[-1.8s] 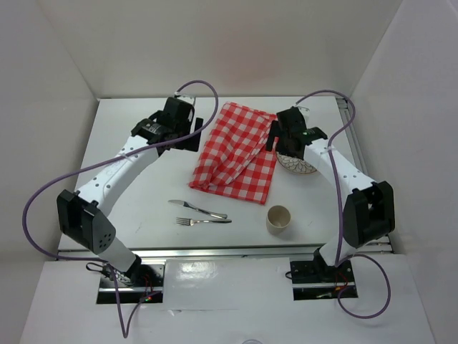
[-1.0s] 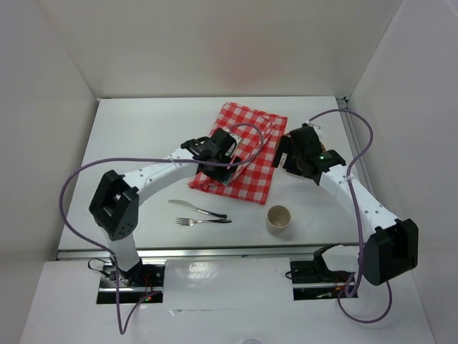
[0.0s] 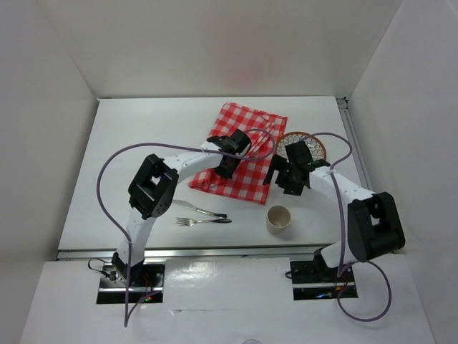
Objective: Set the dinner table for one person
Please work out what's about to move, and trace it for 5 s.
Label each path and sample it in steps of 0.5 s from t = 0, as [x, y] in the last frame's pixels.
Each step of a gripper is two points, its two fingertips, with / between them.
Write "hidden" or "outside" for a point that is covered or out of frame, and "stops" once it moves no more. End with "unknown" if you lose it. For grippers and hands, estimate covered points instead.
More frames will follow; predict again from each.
red checkered cloth: [237, 153] [238, 149] [234, 144] [206, 103] [205, 126] [205, 145] [203, 146] [203, 144] [204, 137] [209, 136] [211, 152]
robot's left gripper: [223, 176]/[224, 177] [212, 140]/[212, 140] [205, 132]/[205, 132] [165, 94]/[165, 94] [159, 146]/[163, 131] [131, 127]/[140, 120] [135, 189]/[150, 175] [143, 180]/[143, 180] [145, 159]/[145, 159] [149, 174]/[149, 174] [133, 170]/[147, 156]
robot's right gripper: [264, 183]/[284, 191] [256, 183]/[271, 189] [258, 180]/[258, 180] [255, 88]/[255, 88] [261, 156]/[263, 157] [267, 145]/[279, 149] [262, 173]/[275, 184] [259, 176]/[267, 184] [264, 148]/[264, 148] [277, 170]/[277, 170] [275, 164]/[286, 171]

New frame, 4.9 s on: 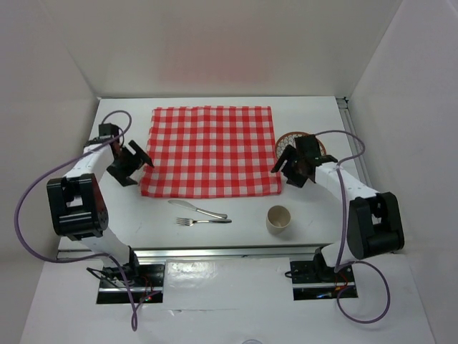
floral patterned plate: [300, 153] [300, 153] [300, 153] [300, 153] [300, 153] [300, 153] [301, 144] [258, 137] [216, 142] [215, 149] [215, 152]
robot's left gripper: [137, 182]/[152, 167] [162, 162]/[162, 162] [160, 178]/[160, 178] [157, 179]/[161, 177] [145, 137]/[159, 130] [149, 143]/[162, 138] [151, 142]/[162, 138] [152, 141]/[165, 136] [141, 135]/[154, 129] [143, 140]/[156, 133] [147, 146]/[160, 139]
robot's right gripper: [273, 171]/[288, 181] [256, 161]/[256, 161] [262, 177]/[262, 177] [264, 176]/[265, 176] [309, 150]/[325, 163] [312, 162]/[322, 175] [316, 162]/[316, 162] [270, 121]/[272, 121] [236, 150]/[237, 150] [232, 156]/[233, 157] [233, 135]/[253, 142]

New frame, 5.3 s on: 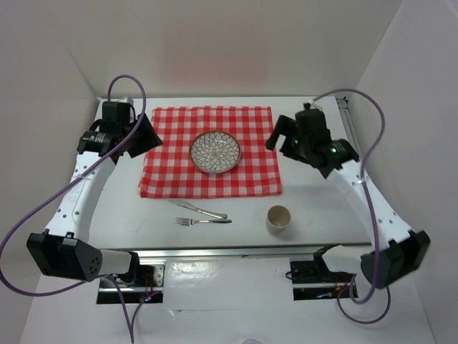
beige cup: [278, 219] [279, 218] [280, 208] [262, 124] [260, 112] [260, 115] [260, 116] [259, 115] [258, 113] stops
robot's left gripper: [149, 148]/[162, 142] [153, 148]/[166, 142] [155, 148]/[167, 142] [170, 162]/[189, 158] [180, 189]/[199, 186] [177, 194]/[196, 191] [176, 195]/[196, 192] [177, 196]/[197, 193] [174, 197]/[194, 193] [182, 225]/[194, 219] [199, 227]/[208, 219]
robot's right gripper: [267, 144]/[290, 153] [279, 207]/[297, 222] [291, 218]/[291, 218] [271, 127]/[272, 127] [269, 116]/[270, 116] [269, 120]/[269, 120] [259, 114]/[275, 120] [255, 106]/[271, 113] [255, 100]/[273, 107] [257, 117]/[274, 119] [255, 168]/[271, 168]

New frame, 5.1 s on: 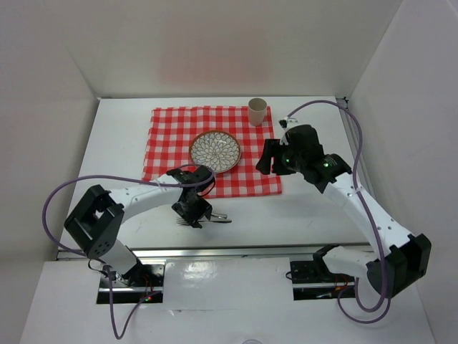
silver fork: [203, 221] [203, 221] [203, 221] [205, 220] [205, 220] [203, 221] [201, 223] [190, 176] [175, 153] stops
robot's left gripper: [200, 227]/[208, 219] [202, 226]/[208, 218] [202, 226]/[206, 221] [200, 225]/[207, 215] [203, 223]/[210, 212] [201, 227]/[206, 219] [201, 224]/[201, 224] [187, 174]/[188, 174] [172, 146]/[172, 146] [170, 148]/[171, 148] [169, 155]/[180, 157]
robot's right gripper: [257, 166]/[273, 166] [262, 173]/[278, 172] [264, 175]/[280, 174] [263, 176]/[279, 175] [263, 178]/[279, 176] [263, 179]/[279, 178] [263, 180]/[279, 179] [261, 182]/[276, 180] [259, 183]/[274, 182] [255, 186]/[271, 185] [252, 184]/[271, 183]

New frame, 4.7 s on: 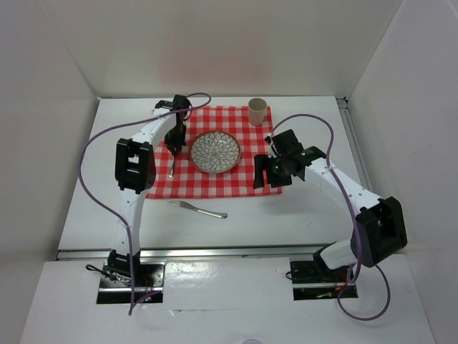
silver table knife: [198, 209] [198, 209] [198, 209] [198, 209] [198, 209] [201, 215] [203, 220] [203, 220] [203, 220] [204, 219] [215, 190]
robot's left gripper: [175, 154]/[175, 154] [166, 148]/[181, 149] [129, 124]/[149, 118] [134, 142]/[153, 136] [130, 139]/[150, 133] stops
robot's right gripper: [254, 187]/[271, 185] [240, 183]/[259, 178] [202, 209]/[211, 198] [196, 213]/[203, 203] [195, 213]/[200, 206] [196, 213]/[196, 213] [201, 213]/[201, 213] [201, 222]/[207, 213] [203, 226]/[207, 218] [206, 221]/[207, 219] [209, 202]/[210, 200]

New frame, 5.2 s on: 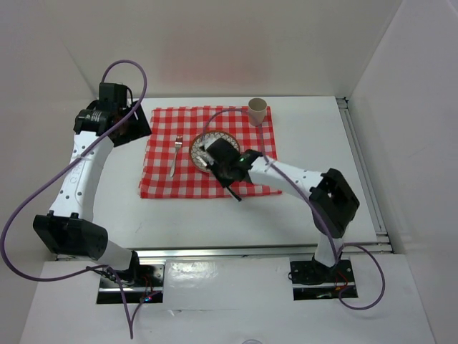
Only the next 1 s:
silver table knife: [219, 178] [260, 148] [257, 154]
robot's right gripper: [221, 181]/[224, 179] [259, 147]/[262, 147] [256, 155]/[261, 155]

